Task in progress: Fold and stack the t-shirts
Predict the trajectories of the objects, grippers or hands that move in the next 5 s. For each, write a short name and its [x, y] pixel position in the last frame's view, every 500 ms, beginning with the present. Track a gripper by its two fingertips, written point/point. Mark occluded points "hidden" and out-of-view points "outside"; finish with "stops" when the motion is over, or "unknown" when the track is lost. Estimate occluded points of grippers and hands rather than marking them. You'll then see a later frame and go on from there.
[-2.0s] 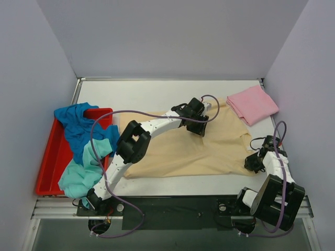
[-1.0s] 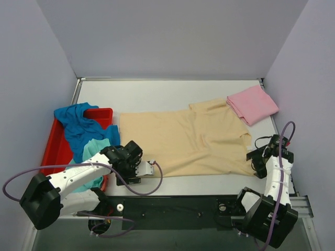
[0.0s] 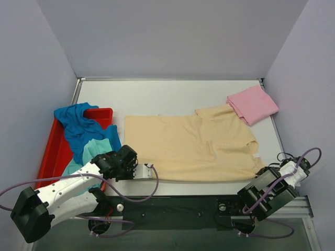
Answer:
pale yellow t-shirt: [193, 146] [194, 150] [194, 152] [194, 152] [194, 152] [194, 152] [193, 152] [192, 158] [192, 164] stops
robot's left gripper: [125, 173]/[125, 174] [125, 171]/[121, 184] [128, 130]/[132, 146] [126, 112]/[134, 124] [123, 113]/[132, 123] [128, 118]/[132, 123] [129, 123]/[129, 123] [123, 135]/[123, 135] [122, 145]/[122, 145] [126, 150]/[126, 150] [124, 160]/[124, 160]
robot's right gripper: [255, 176]/[255, 176] [262, 172]/[261, 181] [251, 119]/[261, 129] [234, 101]/[244, 104] [228, 105]/[237, 107] [227, 110]/[230, 111] [228, 113]/[228, 113] [240, 135]/[240, 135] [249, 149]/[249, 149] [252, 150]/[252, 150] [251, 161]/[251, 161]

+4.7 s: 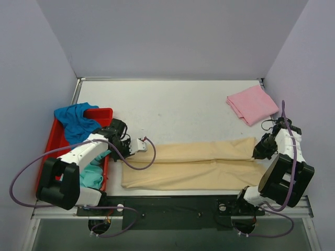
robot's left gripper: [124, 159]/[124, 159] [123, 159]/[123, 159] [123, 153]/[122, 163] [131, 152]/[132, 154] [127, 155]/[128, 157] stops
robot's right gripper: [252, 158]/[252, 158] [251, 163]/[251, 163] [259, 154]/[264, 159] [244, 146]/[244, 146] [248, 151]/[248, 151] [244, 139]/[247, 141] [240, 147]/[240, 147] [239, 146]/[241, 147] [240, 148]/[240, 148] [244, 144]/[244, 144] [244, 143]/[249, 145]

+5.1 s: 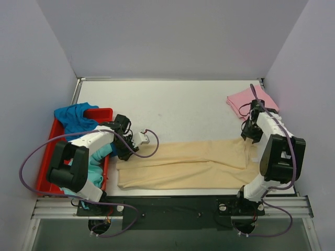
pale yellow t-shirt: [192, 165] [189, 161] [184, 156] [176, 151] [174, 153] [172, 153] [173, 143] [176, 137] [176, 136] [176, 137] [177, 140]
robot's left gripper: [125, 155]/[127, 160] [126, 143]/[129, 148] [118, 144]/[122, 149] [118, 150]/[123, 157] [115, 163]/[118, 170] [112, 162]/[116, 170] [123, 158]/[126, 166] [137, 165]/[140, 173] [139, 164]/[141, 173] [140, 161]/[143, 170] [145, 164]/[145, 174]
robot's right gripper: [246, 140]/[251, 142] [243, 143]/[243, 143] [217, 119]/[217, 119] [204, 103]/[207, 104] [241, 124]/[244, 126] [233, 131]/[233, 131] [212, 102]/[212, 102] [202, 87]/[204, 89] [211, 90]/[218, 95] [182, 166]/[182, 166] [187, 189]/[187, 189]

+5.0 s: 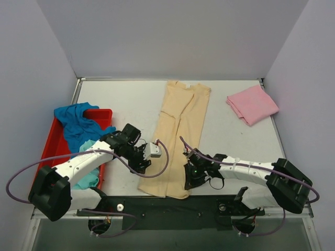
pale yellow t-shirt: [177, 140] [178, 140] [178, 140] [178, 139] [181, 130] [181, 121] [182, 120] [182, 119] stops
robot's left gripper: [144, 163]/[145, 173] [147, 183]/[140, 193] [143, 186]/[139, 192] [143, 186]/[143, 188] [150, 162]/[150, 164] [158, 118]/[159, 120] [159, 116]/[160, 117] [162, 115]/[163, 118] [157, 108]/[159, 110] [163, 119]/[164, 120] [159, 119]/[162, 124]
robot's right gripper: [186, 189]/[186, 189] [187, 191]/[191, 185] [196, 199]/[191, 187] [191, 199]/[187, 193] [190, 174]/[190, 174] [197, 136]/[197, 136] [199, 127]/[199, 127] [199, 125]/[201, 124] [203, 114]/[203, 114] [195, 127]/[195, 127] [201, 120]/[206, 121]

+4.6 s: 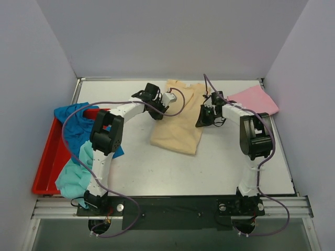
pale yellow t-shirt: [182, 117] [182, 117] [182, 117] [181, 117] [181, 117] [181, 118] [181, 118] [181, 119] [181, 119] [181, 124] [177, 142]
robot's left gripper: [161, 117]/[162, 119] [159, 120]/[162, 126] [155, 138]/[156, 144] [157, 139]/[158, 145] [158, 139]/[159, 145] [155, 138]/[157, 142] [152, 140]/[153, 148] [154, 143]/[152, 153] [154, 143]/[153, 150] [152, 147]/[152, 147] [142, 173]/[142, 173]
robot's right gripper: [197, 126]/[197, 126] [202, 121]/[206, 122] [201, 126]/[201, 126] [202, 120]/[202, 120] [207, 115]/[208, 115] [189, 151]/[189, 151] [196, 147]/[198, 147] [192, 162]/[194, 154] [191, 155]/[192, 153] [193, 161]/[193, 161] [191, 182]/[191, 182]

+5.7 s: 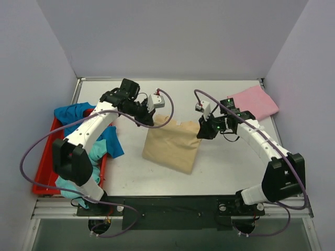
pale yellow t-shirt: [173, 144] [175, 137] [177, 134] [178, 133] [179, 133] [184, 131] [192, 130] [219, 128] [237, 116] [246, 106] [255, 97]
robot's left gripper: [153, 124]/[153, 124] [160, 112]/[160, 112] [164, 108]/[168, 112] [156, 100]/[161, 104] [152, 123]/[157, 126] [152, 128]/[156, 131] [143, 120]/[148, 124] [141, 119]/[146, 123] [139, 117]/[145, 121] stops
robot's right gripper: [197, 136]/[197, 136] [199, 127]/[199, 127] [204, 122]/[206, 121] [209, 119]/[215, 119] [196, 131]/[202, 135] [198, 129]/[198, 129] [211, 123]/[211, 123] [233, 113]/[233, 113] [247, 94]/[247, 94] [254, 83]/[254, 83] [264, 76]/[264, 76]

